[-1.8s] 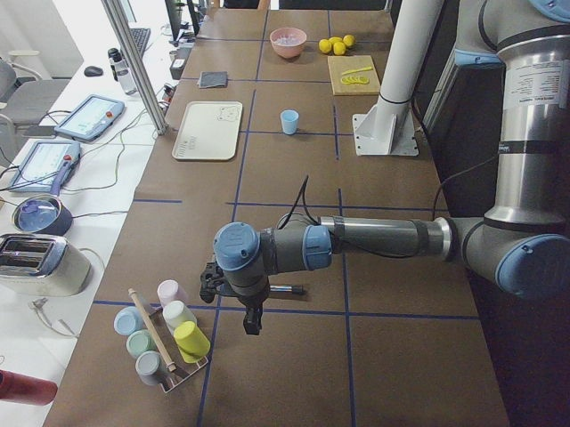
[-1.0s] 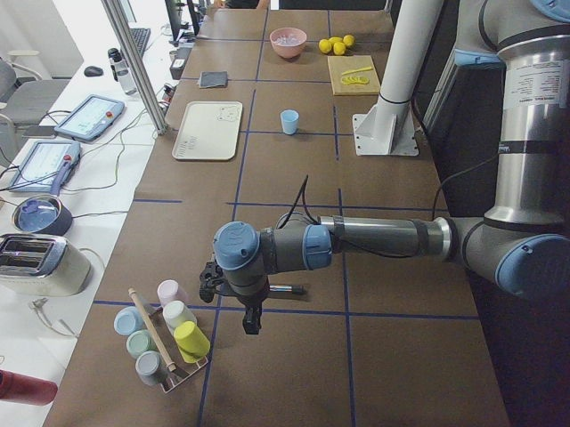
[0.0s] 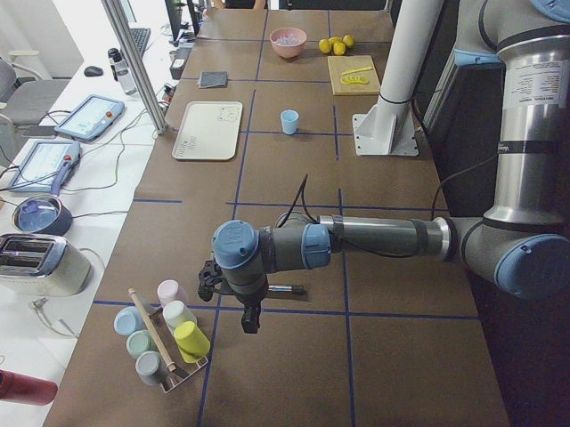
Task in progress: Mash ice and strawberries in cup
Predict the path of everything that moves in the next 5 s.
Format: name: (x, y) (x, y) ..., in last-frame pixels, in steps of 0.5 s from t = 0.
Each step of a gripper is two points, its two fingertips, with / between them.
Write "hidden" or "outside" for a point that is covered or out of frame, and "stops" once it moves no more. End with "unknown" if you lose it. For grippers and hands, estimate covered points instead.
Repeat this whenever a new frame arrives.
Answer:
robot's left gripper: (256, 325)/(261, 291) (255, 325)/(260, 290) (255, 324)/(260, 289) (254, 321)/(259, 287) (253, 319)/(259, 285) (252, 318)/(258, 284) (252, 318)/(258, 284) (252, 318)/(258, 284) (251, 317)/(257, 283) (250, 316)/(257, 282) (251, 312)/(257, 278)
robot's right gripper: (290, 11)/(288, 4) (292, 23)/(289, 17) (294, 29)/(291, 24) (294, 34)/(291, 29) (294, 37)/(291, 32) (295, 40)/(292, 35) stops

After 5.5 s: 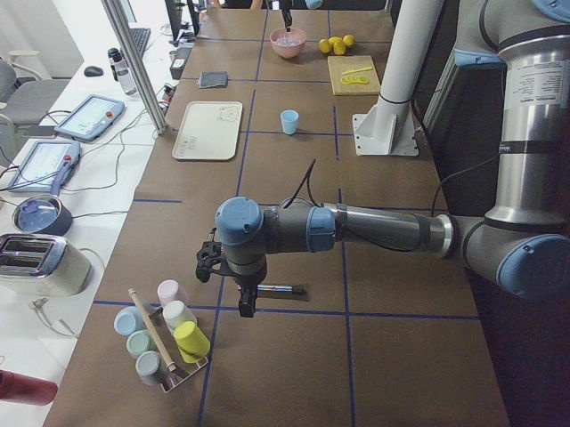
clear ice cube: (289, 32) (282, 27) (277, 33) (279, 65) (282, 89) (287, 107) hidden hidden hidden hidden hidden
robot's left gripper: (251, 311)/(256, 277) (251, 310)/(256, 277) (249, 309)/(255, 276) (247, 308)/(253, 274) (247, 307)/(252, 273) (246, 307)/(251, 273) (245, 305)/(250, 272) (245, 304)/(250, 271) stops
robot's right gripper: (289, 32)/(288, 30) (286, 16)/(285, 14) (276, 33)/(275, 31) (278, 65)/(278, 63) (284, 101)/(285, 98) (288, 113)/(289, 110) (290, 114)/(291, 111) (290, 116)/(291, 109) (290, 116)/(291, 105) (282, 99)/(284, 88) (282, 57)/(283, 48)

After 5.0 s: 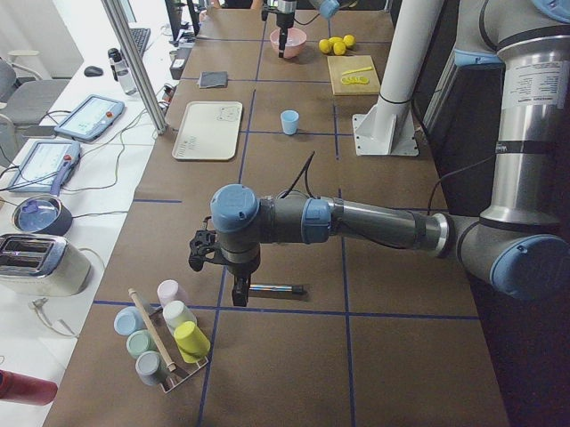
robot's right gripper: (282, 58)/(283, 50) (289, 36)/(289, 28) (293, 34)/(292, 27) (291, 37)/(292, 29) (289, 41)/(290, 33) (288, 43)/(289, 35) (291, 43)/(292, 36) (292, 44)/(293, 38) stops

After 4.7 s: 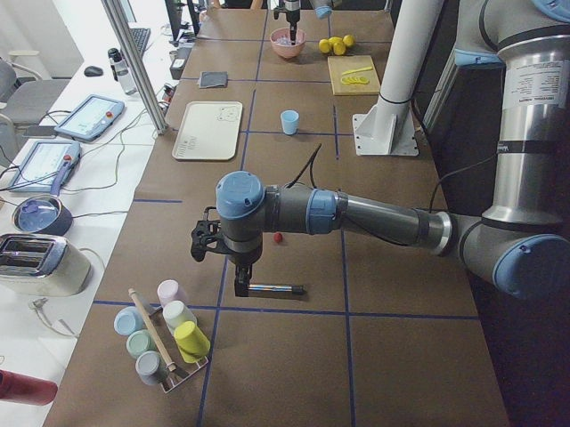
robot's right gripper: (294, 47)/(295, 41) (294, 47)/(295, 42) (295, 45)/(296, 43) (296, 37)/(296, 35) (288, 34)/(288, 33) (279, 51)/(279, 49) (291, 82)/(290, 79) (297, 102)/(297, 99) (296, 108)/(296, 105) (294, 112)/(294, 109) (294, 113)/(294, 108)

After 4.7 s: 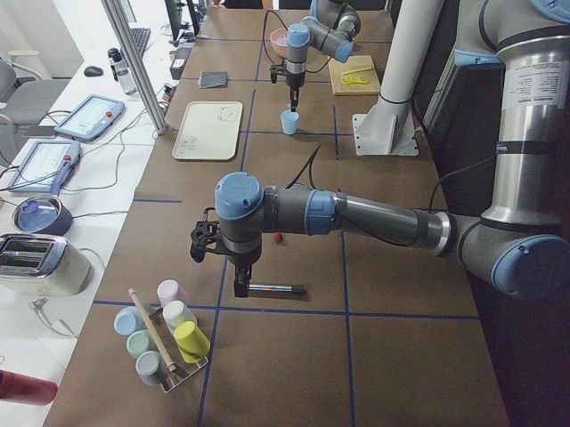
robot's right gripper: (294, 112)/(294, 109) (294, 114)/(294, 107) (294, 114)/(294, 104) (289, 104)/(289, 92) (283, 66)/(282, 56) (284, 29)/(282, 19) (285, 24)/(282, 15) (286, 31)/(285, 22) (286, 38)/(286, 29) (284, 40)/(283, 32) (284, 42)/(283, 34)

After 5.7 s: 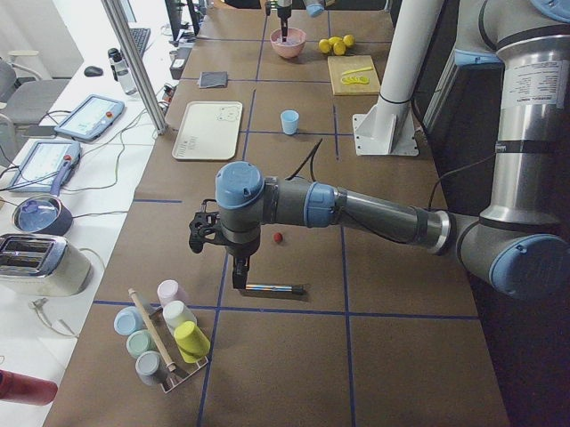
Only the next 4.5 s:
robot's right gripper: (285, 42)/(284, 36) (286, 43)/(285, 37) (287, 44)/(286, 38) (287, 44)/(286, 38) (287, 44)/(287, 40) (287, 39)/(287, 37) (282, 31)/(281, 29) (272, 45)/(272, 43) (282, 79)/(282, 76) (295, 105)/(295, 102)

